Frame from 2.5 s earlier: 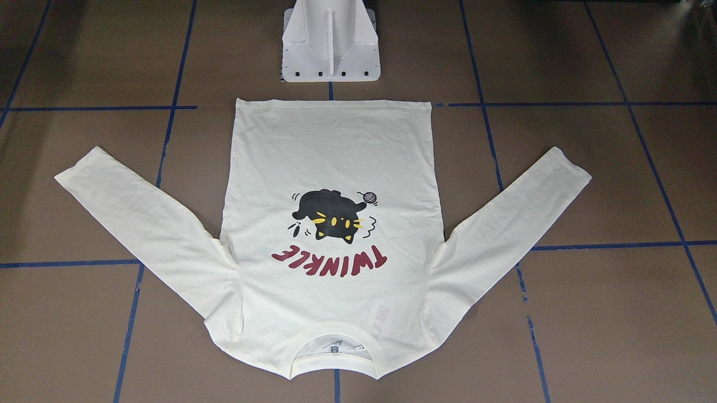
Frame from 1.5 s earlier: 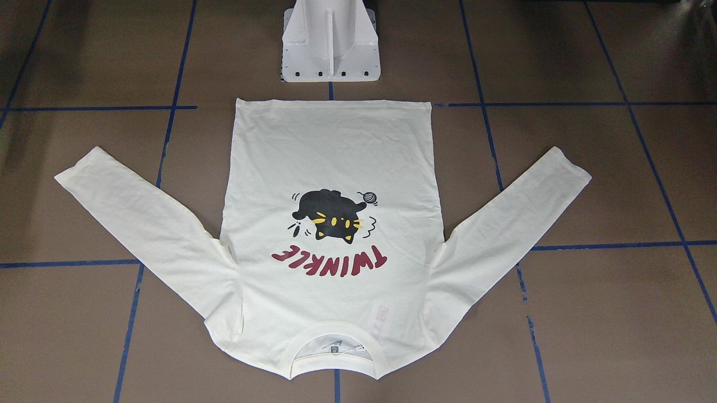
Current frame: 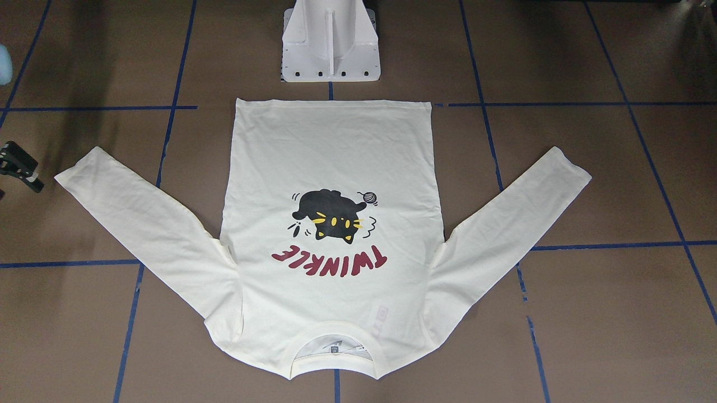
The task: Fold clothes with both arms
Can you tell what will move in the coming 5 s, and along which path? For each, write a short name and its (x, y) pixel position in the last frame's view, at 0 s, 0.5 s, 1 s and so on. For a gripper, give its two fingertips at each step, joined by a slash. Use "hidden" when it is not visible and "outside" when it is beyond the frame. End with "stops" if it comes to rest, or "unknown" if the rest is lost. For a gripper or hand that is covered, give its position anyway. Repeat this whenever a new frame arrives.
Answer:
robot's right gripper: (41, 190)/(2, 198) (69, 184)/(46, 187) (70, 180)/(49, 182) (68, 181)/(53, 182) (62, 183)/(62, 183) (72, 180)/(49, 183) (70, 182)/(48, 184) (63, 185)/(62, 185) (75, 183)/(75, 183) (106, 213)/(106, 213) (171, 221)/(170, 221)

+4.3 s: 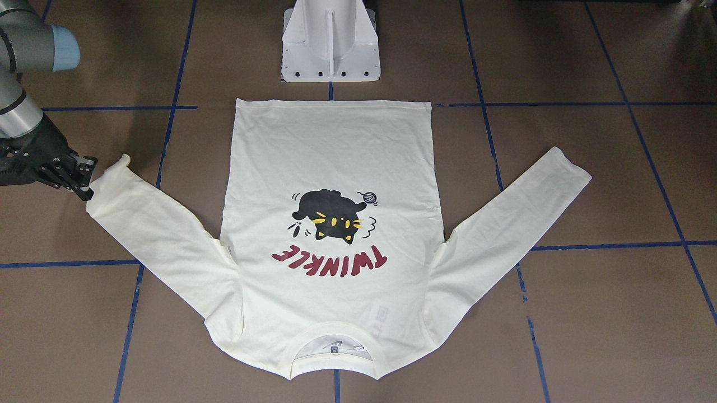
cream long-sleeve shirt with cat print: (332, 237) (338, 238) (344, 239) (351, 240) stops
robot's left gripper: outside outside outside outside outside outside outside outside (702, 227)/(654, 202) (638, 194)/(599, 173) (594, 177)/(561, 157)
robot's right gripper: (91, 199)/(90, 199) (132, 220)/(132, 220) (237, 226)/(236, 226) (354, 236)/(354, 236) (414, 245)/(414, 245) (445, 243)/(436, 243) (465, 240)/(423, 236) (391, 258)/(334, 254) (188, 288)/(124, 301) (31, 266)/outside (11, 242)/outside

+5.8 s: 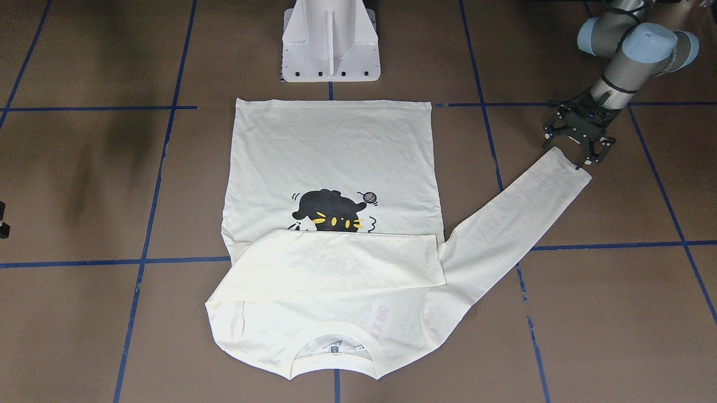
cream long-sleeve shirt with cat print: (353, 238) (352, 239) (350, 240) (348, 240) (342, 240) (335, 239) stops
robot's left gripper: (575, 169)/(545, 149) (560, 164)/(554, 160) (560, 174)/(559, 173) (546, 226)/(545, 226) (474, 245)/(473, 245) (343, 233)/(342, 233) (294, 235)/(293, 235) (266, 229)/(256, 226) (280, 228)/(238, 211) (358, 261)/(312, 236) (494, 303)/(443, 275)
robot's right gripper: (5, 234)/outside (5, 232)/outside (5, 230)/outside (5, 229)/outside (5, 229)/outside (4, 229)/outside (4, 229)/outside (4, 229)/outside (8, 231)/outside (76, 239)/(17, 255) (202, 253)/(145, 262)

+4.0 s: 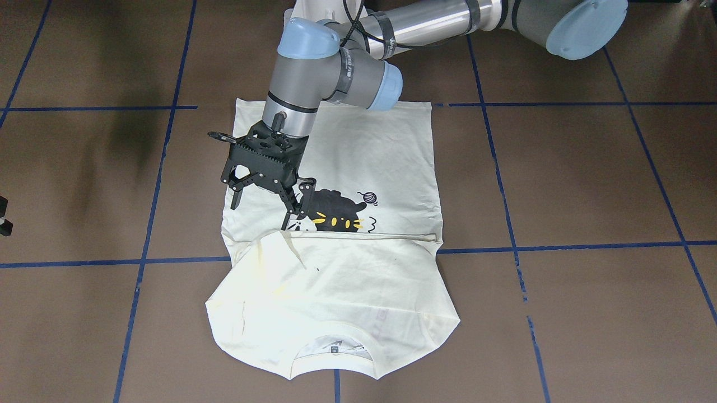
robot's left gripper: (279, 228)/(237, 211) (356, 260)/(310, 236) (492, 303)/(441, 275) (629, 319)/(570, 288) (645, 314)/(586, 282) (646, 312)/(588, 281) (646, 311)/(588, 280) (646, 311)/(588, 280) (641, 308)/(584, 278) (631, 304)/(574, 274) (630, 304)/(572, 274)
robot's right gripper: (8, 231)/outside (74, 239)/(15, 255) (200, 253)/(143, 262) (292, 248)/(243, 250) (302, 239)/(269, 248) (292, 238)/(268, 247) (286, 240)/(267, 247) (273, 250)/(269, 251) (256, 261)/(256, 261) (226, 269)/(226, 269) (242, 259)/(214, 263)

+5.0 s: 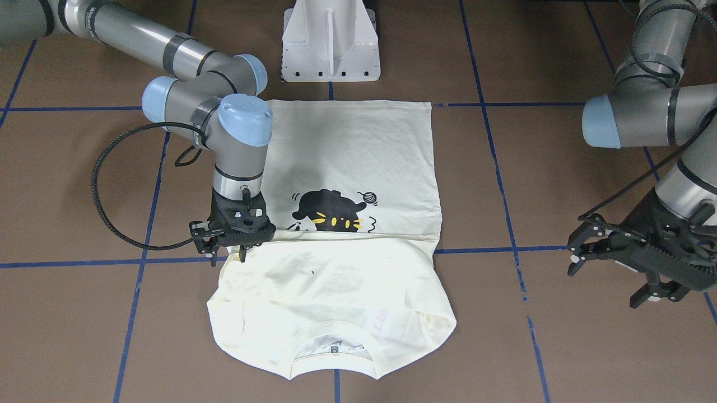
robot's left gripper: (630, 304)/(572, 274) (595, 267)/(542, 243) (526, 185)/(483, 169) (460, 139)/(432, 133) (434, 113)/(409, 110) (437, 114)/(415, 112) (436, 112)/(416, 111) (435, 112)/(416, 110) (434, 111)/(416, 110) (430, 110)/(417, 109) (425, 108)/(418, 107)
robot's right gripper: (241, 261)/(214, 264) (262, 231)/(215, 236) (265, 175)/(225, 176) (269, 129)/(234, 126) (265, 117)/(232, 114) stops

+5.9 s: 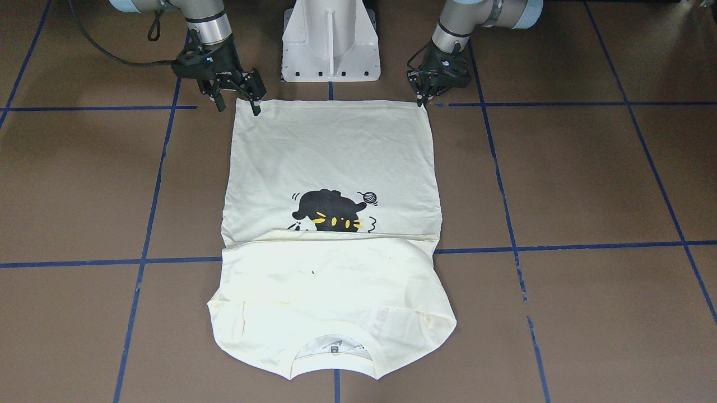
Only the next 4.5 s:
cream long-sleeve shirt with cat print: (332, 238) (332, 238) (332, 238) (332, 238) (332, 238) (331, 236) (329, 231) (328, 223) (321, 190) (315, 156)
robot's left gripper: (420, 106)/(419, 106) (416, 104)/(415, 104) (415, 103)/(414, 103) (415, 103)/(414, 103) (415, 103)/(414, 103) (414, 102)/(413, 102) (412, 94)/(411, 94) (407, 72)/(406, 72) (409, 14)/(408, 14) (410, 30)/(409, 29)
robot's right gripper: (257, 116)/(225, 112) (248, 107)/(220, 104) (245, 107)/(224, 105) (244, 107)/(231, 105) (244, 106)/(232, 105) (241, 106)/(240, 106) (248, 100)/(248, 100) (220, 66)/(220, 66) (219, 8)/(218, 8) (210, 29)/(209, 29)

